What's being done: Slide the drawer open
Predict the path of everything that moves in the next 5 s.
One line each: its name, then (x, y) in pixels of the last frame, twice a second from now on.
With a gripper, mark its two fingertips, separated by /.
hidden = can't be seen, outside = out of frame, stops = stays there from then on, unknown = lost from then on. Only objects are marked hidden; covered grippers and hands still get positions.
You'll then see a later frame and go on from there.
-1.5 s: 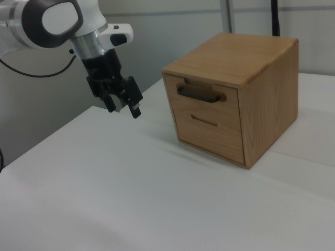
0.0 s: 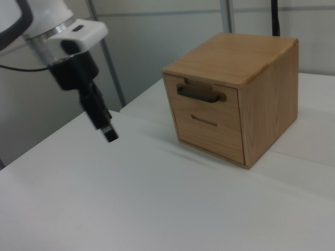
wooden drawer with black handle: (204, 101) (204, 101) (204, 101) (204, 101) (204, 101) (204, 101) (204, 101) (204, 101) (203, 102) (200, 106) (197, 109)
gripper: (116, 140)/(111, 121) (98, 164)/(105, 138) (121, 163)/(135, 132) (150, 147)/(163, 117) (171, 129)/(178, 100) (187, 118)/(191, 91) (194, 114)/(198, 88) (198, 112)/(200, 95) (199, 101)/(199, 96) (196, 103)/(196, 98) (186, 111)/(187, 105)

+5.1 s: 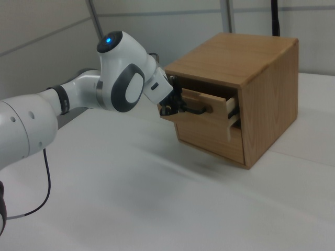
wooden drawer with black handle: (197, 110) (190, 115) (184, 120) (179, 124) stops
gripper: (185, 112)/(186, 107) (176, 120)/(178, 115) (167, 129)/(169, 125) (159, 138)/(161, 134) (153, 137)/(156, 132) (152, 126)/(156, 117) (148, 110)/(145, 92) (147, 115)/(130, 106) (153, 119)/(129, 117) (164, 130)/(138, 125) (164, 128)/(139, 123)

